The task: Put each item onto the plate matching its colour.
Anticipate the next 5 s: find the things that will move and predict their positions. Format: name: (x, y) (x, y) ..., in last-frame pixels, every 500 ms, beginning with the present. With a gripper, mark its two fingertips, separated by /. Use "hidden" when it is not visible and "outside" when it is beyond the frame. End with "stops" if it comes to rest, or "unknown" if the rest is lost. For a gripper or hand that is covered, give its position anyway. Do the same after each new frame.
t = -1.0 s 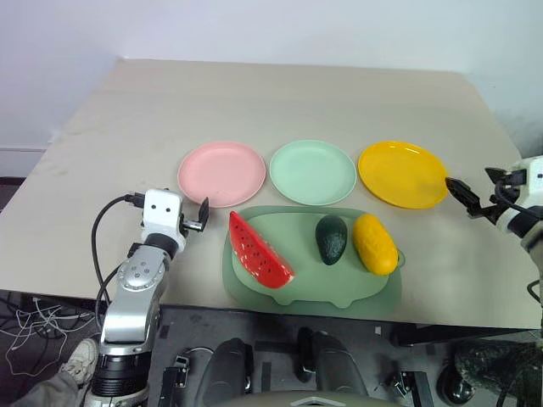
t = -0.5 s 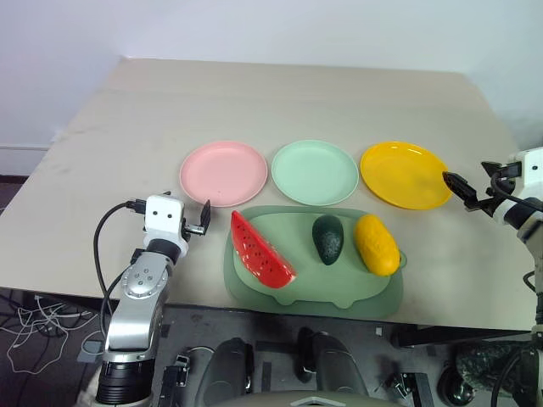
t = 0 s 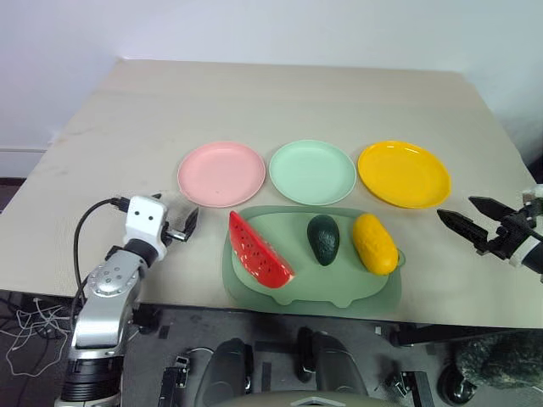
yellow mango: (376, 244) (376, 244) (376, 244) (376, 244) (413, 170) (405, 170) stops
dark green avocado: (323, 238) (325, 238) (327, 239) (327, 239) (327, 239) (323, 238) (320, 238) (322, 238) (322, 238) (322, 176) (320, 171)
left gripper: (160, 194)/(198, 207) (163, 195)/(199, 210) (169, 193)/(204, 209) (171, 191)/(206, 207) (171, 188)/(206, 203) (170, 187)/(206, 201) (174, 186)/(210, 201) (179, 190)/(214, 205) stops
right gripper: (437, 209)/(468, 198) (384, 237)/(417, 215) (354, 245)/(385, 224) (352, 250)/(381, 229) (391, 183)/(418, 161) (387, 176)/(407, 155) (343, 208)/(369, 178) (303, 240)/(328, 217) (306, 238)/(329, 219) (305, 179)/(330, 160) (300, 171)/(324, 151)

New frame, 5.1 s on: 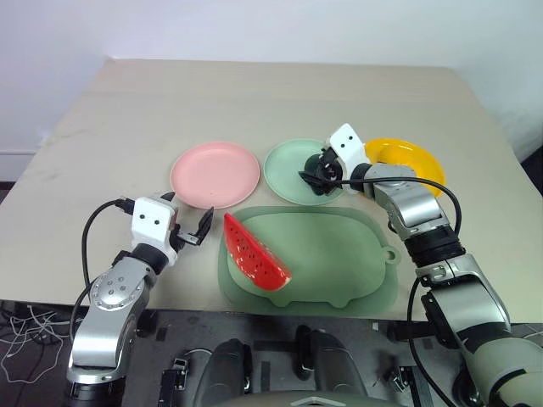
red watermelon slice: (255, 253) (254, 252) (253, 251) (253, 251) (254, 256) (255, 258) (255, 252) (257, 247) (255, 220) (235, 175) (221, 166)
left gripper: (175, 192)/(213, 206) (195, 200)/(233, 213) (218, 210)/(257, 221) (233, 214)/(271, 223) (235, 206)/(273, 217) (238, 204)/(276, 216) (246, 228)/(279, 237) (247, 234)/(266, 237) (242, 208)/(261, 210) (223, 165)/(243, 168) (183, 143)/(213, 146)
right gripper: (299, 173)/(322, 153) (307, 175)/(332, 151) (318, 184)/(342, 161) (324, 189)/(349, 165) (324, 189)/(349, 166) (324, 189)/(349, 167) (324, 187)/(349, 165) (324, 186)/(350, 165) (324, 186)/(350, 165) (323, 184)/(349, 162) (334, 185)/(362, 165)

